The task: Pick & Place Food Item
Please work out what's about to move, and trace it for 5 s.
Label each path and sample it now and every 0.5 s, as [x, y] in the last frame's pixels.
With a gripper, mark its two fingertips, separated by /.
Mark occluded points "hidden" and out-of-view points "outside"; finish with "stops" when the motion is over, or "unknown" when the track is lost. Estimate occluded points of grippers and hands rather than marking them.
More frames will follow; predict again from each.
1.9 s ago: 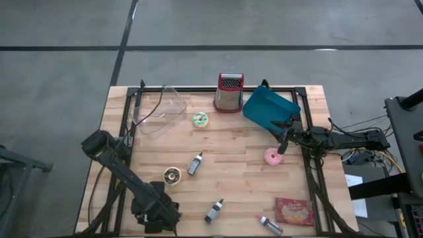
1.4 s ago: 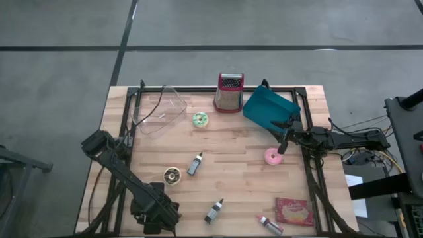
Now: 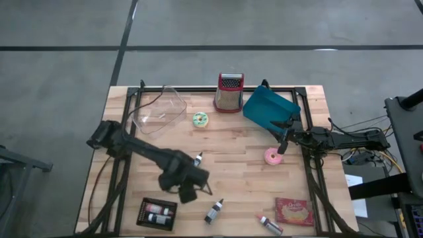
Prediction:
robot's left gripper: [187, 187]/[185, 178] [200, 170]/[195, 162] [199, 169]/[193, 162] [198, 167]/[192, 161] [199, 166]/[193, 160] [199, 166]/[194, 161] [199, 166]/[194, 161] [187, 176]/[184, 169] [173, 200]/[173, 192] [157, 214]/[158, 206] [158, 216]/[160, 207]

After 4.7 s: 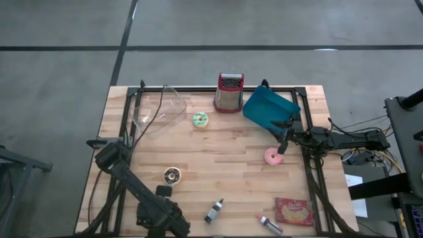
robot's left gripper: [158, 216]/[160, 208] [158, 217]/[160, 206] [159, 217]/[161, 205] [182, 215]/[184, 202] [202, 218]/[204, 205] [210, 218]/[210, 206] [216, 218]/[214, 206] [218, 212]/[215, 201] [218, 210]/[215, 202] [216, 210]/[214, 202] [210, 207]/[208, 200]

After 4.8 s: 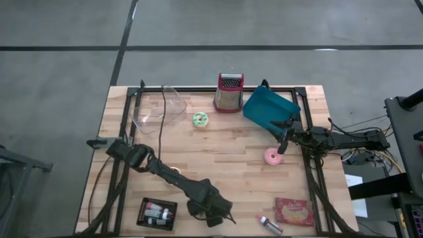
robot's left gripper: [213, 208]/[211, 201] [202, 209]/[201, 201] [182, 217]/[181, 209] [176, 221]/[176, 212] [163, 217]/[163, 208] [159, 221]/[160, 211] [153, 219]/[155, 209] [148, 218]/[149, 209] [145, 218]/[146, 209] [154, 220]/[155, 210] [156, 220]/[158, 206]

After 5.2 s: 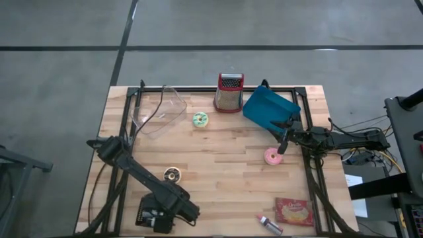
robot's left gripper: [161, 218]/[163, 204] [182, 219]/[185, 205] [199, 200]/[200, 186] [180, 184]/[181, 170] [194, 148]/[193, 137] [189, 146]/[189, 135] [167, 224]/[159, 215] [176, 233]/[162, 227] [197, 234]/[183, 230] outside/[177, 235] [230, 234]/outside

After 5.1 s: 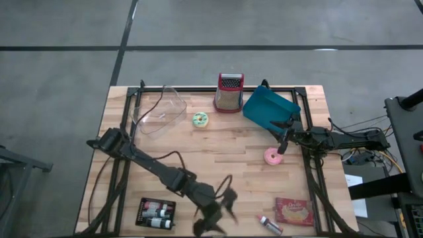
robot's left gripper: [239, 223]/[228, 235] [248, 188]/[244, 202] [251, 178]/[248, 191] [235, 164]/[231, 178] [190, 148]/[184, 163] [172, 143]/[166, 158] [173, 145]/[167, 159] [173, 144]/[168, 159] [176, 149]/[171, 163] [177, 144]/[174, 159] [178, 145]/[174, 160]
robot's right gripper: [267, 128]/[269, 122] [267, 128]/[269, 122] [267, 128]/[269, 122] [267, 128]/[269, 122] [267, 128]/[269, 123] [267, 131]/[268, 126] [272, 138]/[270, 133] [265, 132]/[263, 126] [243, 162]/[243, 157] [236, 188]/[237, 183] [249, 199]/[250, 194]

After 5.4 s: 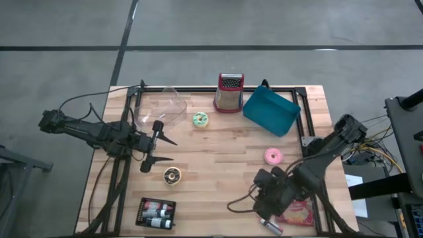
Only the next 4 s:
robot's right gripper: [256, 198]/[259, 193] [262, 212]/[266, 208] [257, 226]/[263, 220] [267, 237]/[274, 226] [271, 237]/[280, 226] [268, 230]/[277, 219] [265, 226]/[272, 217] [265, 228]/[269, 221] [265, 227]/[268, 222]

